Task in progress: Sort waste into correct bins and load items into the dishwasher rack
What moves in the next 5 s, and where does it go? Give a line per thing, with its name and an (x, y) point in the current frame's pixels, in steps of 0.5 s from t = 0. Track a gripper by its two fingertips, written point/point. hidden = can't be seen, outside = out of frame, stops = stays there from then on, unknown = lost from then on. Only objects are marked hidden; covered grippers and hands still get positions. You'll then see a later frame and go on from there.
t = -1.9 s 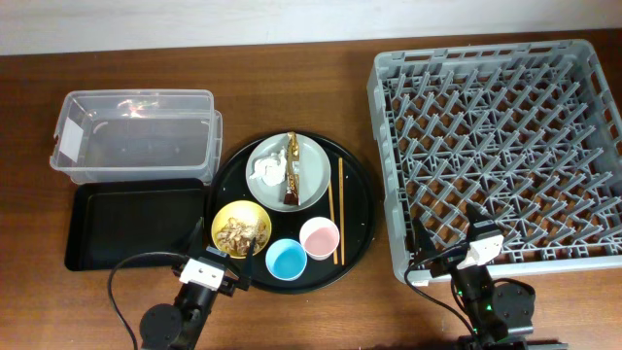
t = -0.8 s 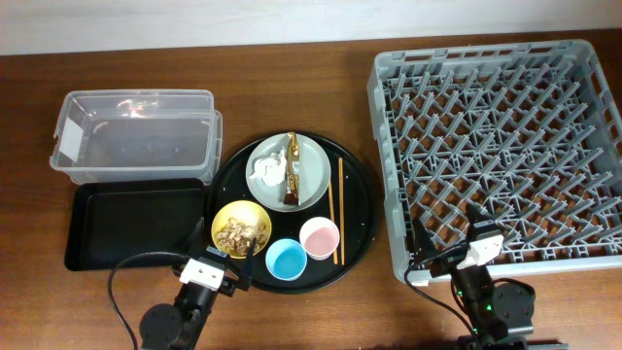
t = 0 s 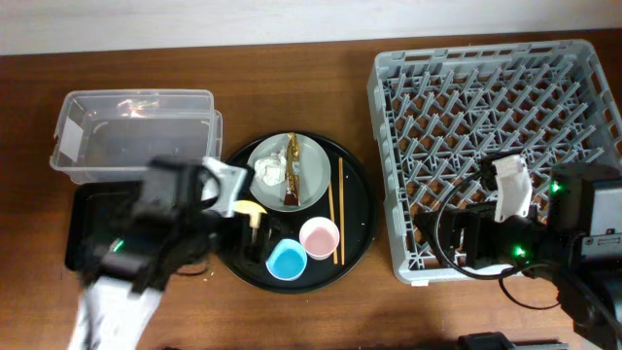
pink cup: (319, 237) (319, 237) (348, 189) (349, 184) (452, 200) (468, 207) (456, 211) (454, 212) hidden hidden (454, 212)
blue cup: (287, 260) (287, 260) (288, 259) (288, 259) (288, 259) (288, 259) (288, 259) (314, 230) (361, 211) (429, 208) (501, 208)
robot's left gripper: (239, 220)/(285, 232) (295, 218)/(311, 223) (338, 187)/(338, 187) (341, 174)/(341, 174) (295, 182)/(327, 185) (269, 191)/(309, 198) (267, 238)/(300, 248) (279, 253)/(279, 253) (360, 194)/(360, 194) (357, 181)/(361, 198) (307, 185)/(345, 198)
robot's right gripper: (417, 220)/(464, 211) (416, 226)/(463, 218) (416, 223)/(462, 214) (354, 213)/(362, 183) (457, 204)/(483, 211) (445, 202)/(481, 214) (461, 202)/(509, 209) (458, 211)/(505, 217) (396, 234)/(398, 192) (386, 209)/(391, 189) (537, 192)/(564, 211)

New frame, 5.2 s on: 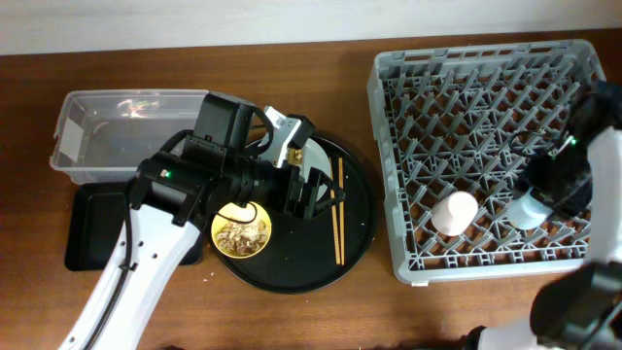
blue cup: (530, 208) (509, 209) hidden hidden hidden hidden hidden hidden hidden hidden hidden
yellow bowl: (241, 229) (241, 229) (241, 229) (240, 229) (229, 225) (175, 206) (182, 195) (248, 228) (268, 249) stops
food scraps: (240, 235) (240, 235) (240, 235) hidden hidden (167, 227) (161, 227) stops
crumpled white napkin: hidden hidden (269, 168) (269, 168) hidden (261, 171) (261, 171) (261, 171) (246, 168) (171, 149) (152, 146)
wooden chopstick: (342, 211) (342, 211) (342, 211) (342, 210) (341, 200) stops
robot's left gripper: (304, 184)/(343, 196) (303, 187)/(342, 199) (209, 228)/(259, 226) (270, 243)/(280, 244) (257, 227)/(257, 227) (173, 194)/(173, 194) (154, 183)/(154, 183) (269, 237)/(269, 237) (246, 160)/(279, 163) (166, 121)/(174, 119) (283, 193)/(298, 192)
robot's right gripper: (519, 200)/(545, 216) (492, 190)/(525, 210) (465, 195)/(516, 197) (462, 193)/(512, 198) stops

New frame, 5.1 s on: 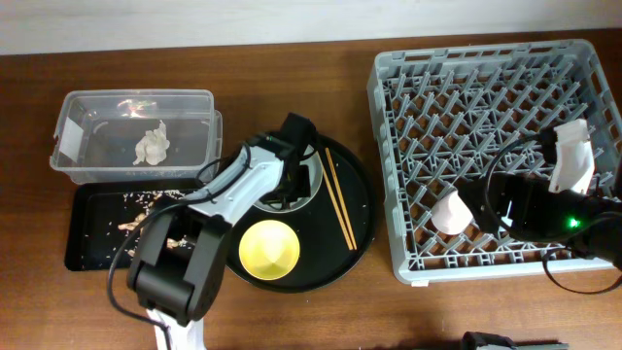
yellow bowl: (269, 250) (269, 250) (269, 250) (269, 250) (269, 250) (269, 250) (408, 130) hidden hidden (460, 153) (460, 153)
grey plate: (280, 173) (280, 173) (280, 173) (280, 173) (280, 173) (280, 173) (280, 173) (280, 173) (328, 144) (447, 71) (515, 89)
robot's left gripper: (290, 194)/(290, 194) (154, 145)/(188, 126) (81, 208)/(157, 197) (152, 196)/(216, 211) (195, 218)/(245, 235) stops
robot's right gripper: (460, 191)/(510, 197) (460, 191)/(510, 197) (458, 193)/(510, 200) (458, 193)/(510, 199) (458, 193)/(510, 199) (289, 228)/(326, 218) (396, 159)/(396, 159) (501, 127)/(502, 127) (298, 185)/(322, 191) (414, 112)/(415, 112) (550, 104)/(550, 104)

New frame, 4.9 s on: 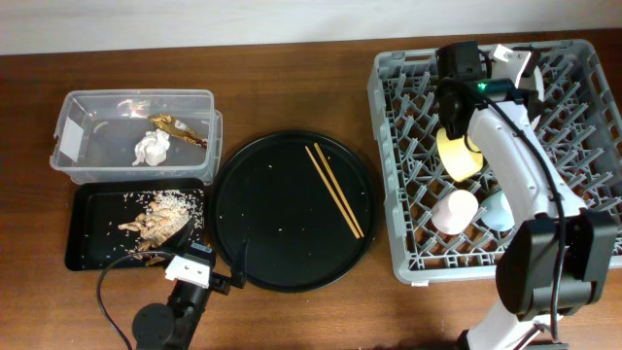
grey plate: (515, 89) hidden hidden hidden (479, 83) (484, 79) (505, 58) hidden (480, 86) stops
robot's right gripper: (544, 108)/(544, 108) (514, 83)/(515, 83) (486, 74)/(486, 74) (485, 74)/(487, 74) (492, 92)/(518, 108) (493, 114)/(496, 118) (586, 57)/(586, 57) (504, 77)/(529, 76) (330, 191)/(346, 185) (329, 188)/(339, 184) (338, 209)/(339, 208)

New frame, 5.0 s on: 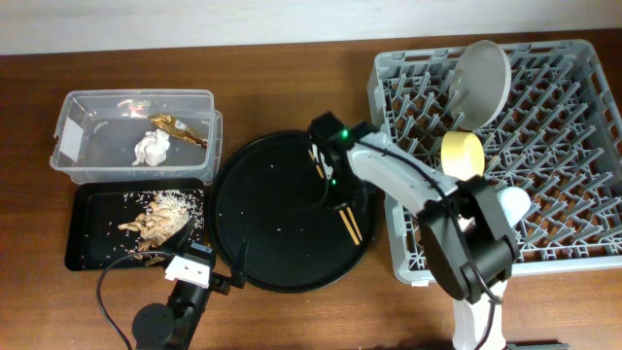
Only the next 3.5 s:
wooden chopstick: (333, 196) (403, 167) stops
wooden chopstick: (340, 192) (340, 192) (340, 193) (373, 152) (404, 125) (398, 161) stops
robot's right gripper: (338, 206)/(338, 206) (389, 158)/(407, 155) (347, 211)/(353, 209) (349, 219)/(349, 219) (397, 167)/(418, 164) (434, 240)/(495, 207) (425, 222)/(476, 213) (413, 219)/(461, 207)

